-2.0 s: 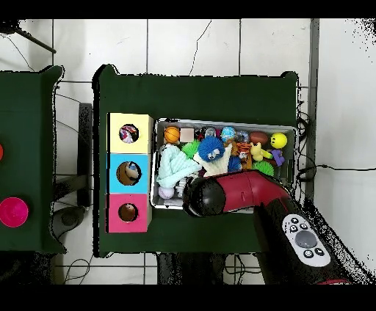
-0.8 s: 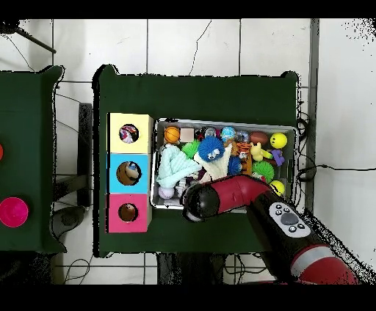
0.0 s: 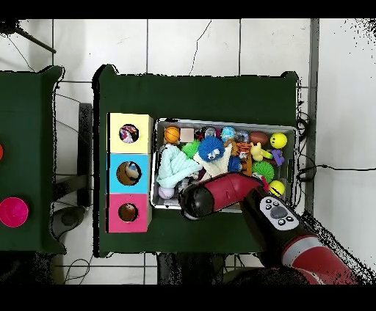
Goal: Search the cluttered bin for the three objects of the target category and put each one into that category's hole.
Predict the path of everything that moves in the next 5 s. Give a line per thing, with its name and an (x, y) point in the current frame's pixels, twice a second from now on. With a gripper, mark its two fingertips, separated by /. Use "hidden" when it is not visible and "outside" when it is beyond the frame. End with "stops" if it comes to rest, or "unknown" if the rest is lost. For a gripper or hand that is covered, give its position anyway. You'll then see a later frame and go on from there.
gripper: (189, 196)/(199, 198) (194, 191)/(204, 194) (195, 189)/(205, 190) (197, 189)/(205, 190) (198, 190)/(204, 191) (202, 190)/(202, 190) (200, 187)/(200, 187) (199, 185)/(199, 185) (199, 187)/(199, 187) (197, 183)/(197, 183) (198, 177)/(198, 177)

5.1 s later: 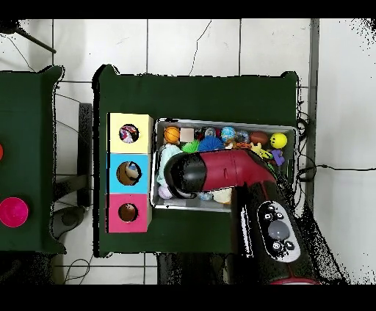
gripper: (198, 176)/(198, 176) (198, 173)/(198, 173) (194, 171)/(194, 171) (193, 167)/(193, 167) (193, 164)/(202, 170) (192, 163)/(202, 169) (185, 162)/(195, 168) (190, 169)/(200, 175) (196, 174)/(205, 181) (195, 176)/(204, 182) (194, 182)/(203, 188)

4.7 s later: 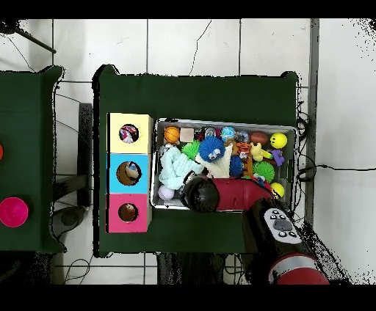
mint green cloth: (179, 168) (182, 173) (184, 178) (185, 182) (184, 184) (183, 185) (183, 185) (191, 182) (198, 175) (206, 172) (216, 171)
gripper: (194, 178)/(203, 184) (197, 185)/(206, 192) (204, 190)/(213, 196) (203, 195)/(211, 202) (204, 200)/(204, 200) (203, 202)/(203, 202) (203, 212)/(203, 212) (212, 208)/(212, 208) (227, 192)/(227, 192) (236, 184)/(236, 184) (247, 179)/(247, 179)

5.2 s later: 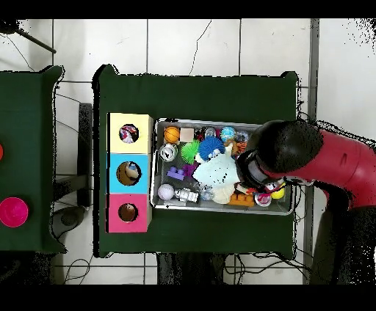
gripper: (255, 178)/(255, 178) (265, 178)/(266, 179) (251, 177)/(260, 188) (245, 178)/(254, 188) (242, 178)/(252, 189) (232, 180)/(241, 189) (218, 182)/(227, 190) (214, 183)/(223, 191) (213, 182)/(222, 191) (212, 185)/(221, 193) (211, 188)/(220, 195)

